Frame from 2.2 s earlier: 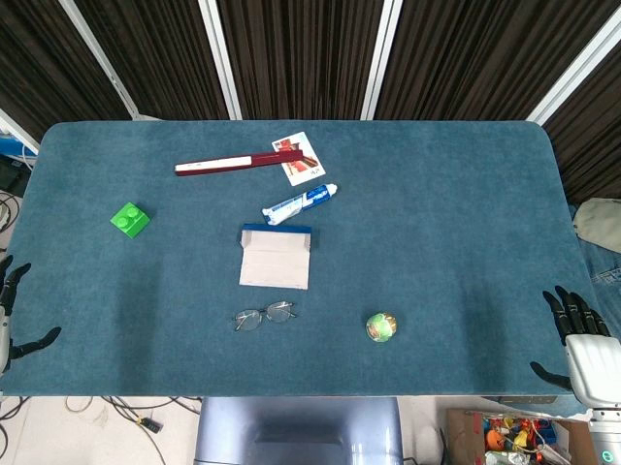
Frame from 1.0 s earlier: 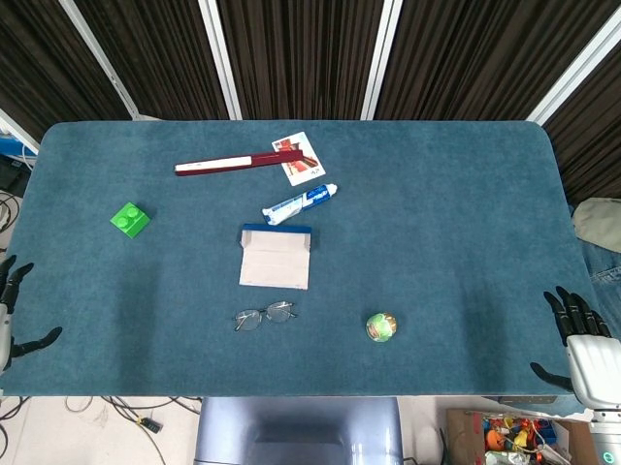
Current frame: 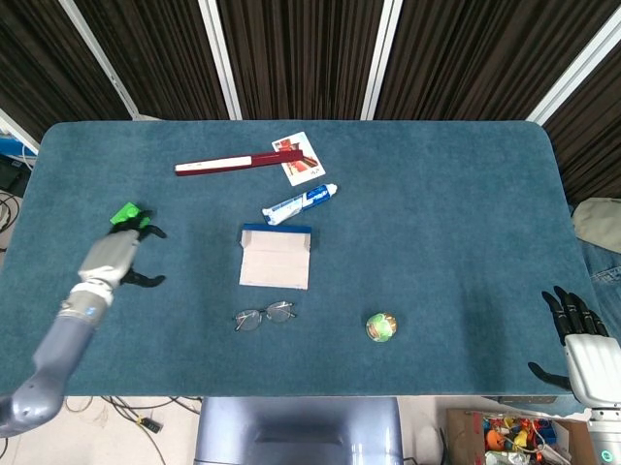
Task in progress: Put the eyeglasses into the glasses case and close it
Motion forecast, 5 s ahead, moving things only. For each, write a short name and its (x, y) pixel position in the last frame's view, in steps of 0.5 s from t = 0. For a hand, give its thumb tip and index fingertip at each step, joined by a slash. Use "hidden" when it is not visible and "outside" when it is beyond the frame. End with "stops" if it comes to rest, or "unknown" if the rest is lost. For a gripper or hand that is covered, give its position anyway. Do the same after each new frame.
wire-framed eyeglasses: (265, 316) (265, 316) (265, 316) (265, 316) (265, 316) (265, 316) (265, 316) (264, 315) (261, 313) (257, 309) (256, 300)
left robot hand: (164, 278)/(165, 236) (213, 297)/(217, 266) (233, 307)/(237, 282) (246, 312)/(250, 293) (254, 315)/(257, 301) (260, 315)/(260, 304) (263, 313)/(262, 305) (264, 313)/(263, 307) (261, 312)/(261, 307) (256, 309)/(256, 305) (255, 301)/(255, 298)

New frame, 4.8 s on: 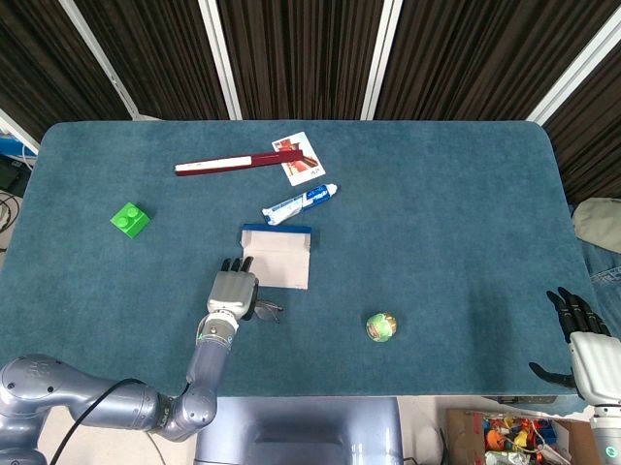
wire-framed eyeglasses: (253, 305) (261, 294) (269, 265) (278, 252) stops
left robot hand: (252, 306)/(252, 303) (259, 294)/(260, 291) (267, 265)/(268, 260) (277, 250)/(278, 245) (277, 244)/(278, 239) (273, 244)/(274, 239) (274, 245)/(275, 240) (277, 250)/(278, 245) (276, 248)/(277, 243) stops

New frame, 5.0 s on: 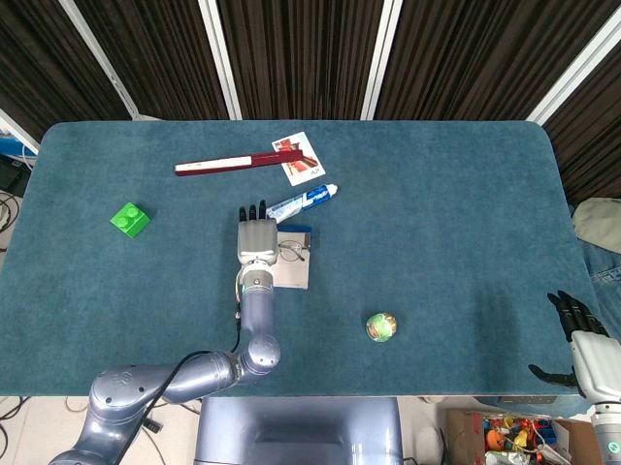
left robot hand: (275, 248)/(274, 240) (276, 245)/(278, 208) (266, 256)/(268, 217) (260, 272)/(262, 231) (260, 279)/(266, 239) (265, 283)/(272, 243) (267, 284)/(275, 245) (267, 284)/(275, 244) (266, 283)/(273, 242) (266, 279)/(273, 238) (268, 275)/(276, 234)

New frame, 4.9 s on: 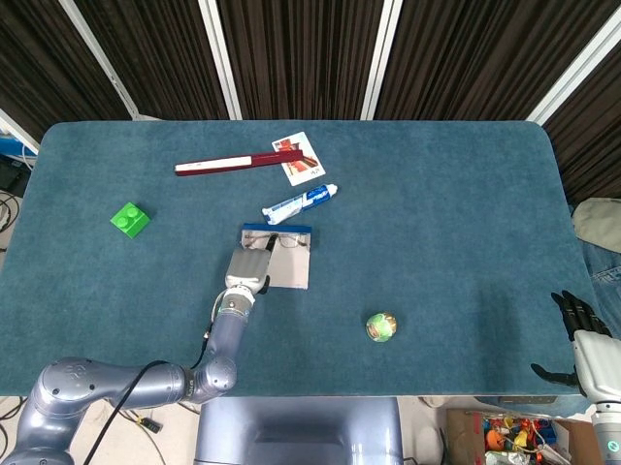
wire-framed eyeglasses: (276, 240) (276, 238) (276, 238) (276, 238) (276, 238) (276, 238) (276, 237) (277, 231) stops
blue glasses case: (276, 256) (276, 256) (276, 256) (276, 256) (276, 256) (276, 256) (276, 255) (278, 246) (278, 235) stops
left robot hand: (268, 276)/(276, 234) (270, 272)/(277, 232) (272, 280)/(282, 240) (258, 287)/(276, 239) (258, 288)/(280, 245) (260, 287)/(283, 250) (261, 285)/(282, 254) (262, 275)/(283, 250) (258, 258)/(275, 235) (255, 252)/(267, 230) (255, 253)/(268, 232)

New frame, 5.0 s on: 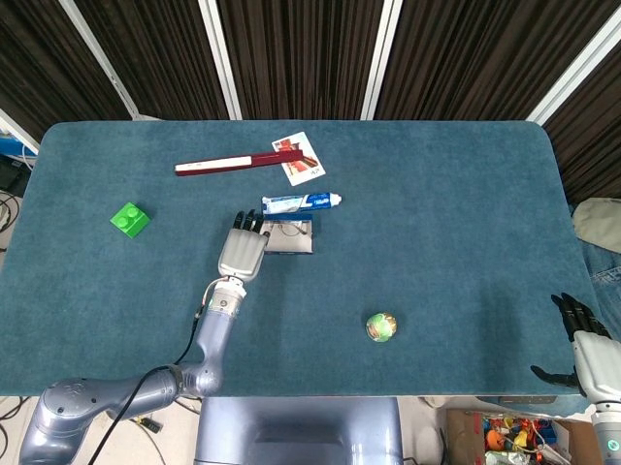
wire-framed eyeglasses: (278, 228) (277, 228) (277, 229) (269, 247) (264, 257) (271, 253) hidden hidden hidden hidden hidden
blue glasses case: (278, 233) (278, 234) (278, 234) (268, 252) (264, 260) (273, 254) stops
left robot hand: (255, 253)/(268, 232) (253, 252)/(266, 232) (251, 252)/(265, 233) (237, 265)/(249, 249) (238, 265)/(248, 249) (245, 248)/(252, 231) (253, 240)/(259, 219) (258, 240)/(264, 218) (264, 240)/(269, 215) (267, 241)/(274, 208) (257, 243)/(265, 202)

